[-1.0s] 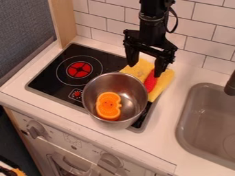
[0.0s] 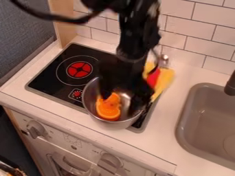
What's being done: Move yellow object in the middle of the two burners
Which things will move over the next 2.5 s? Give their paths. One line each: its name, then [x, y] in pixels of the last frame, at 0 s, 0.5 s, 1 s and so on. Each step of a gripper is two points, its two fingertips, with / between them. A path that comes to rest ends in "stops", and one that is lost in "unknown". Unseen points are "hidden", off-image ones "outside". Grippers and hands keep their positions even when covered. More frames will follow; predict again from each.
orange toy pumpkin half: [109, 106] [106, 108] [108, 92] [115, 59] [113, 62] [112, 67]
black robot gripper: [105, 98]/[131, 114] [98, 104]/[122, 117] [98, 92]/[120, 102] [107, 60]/[127, 68] [106, 65]/[123, 72] [104, 67]/[121, 75]

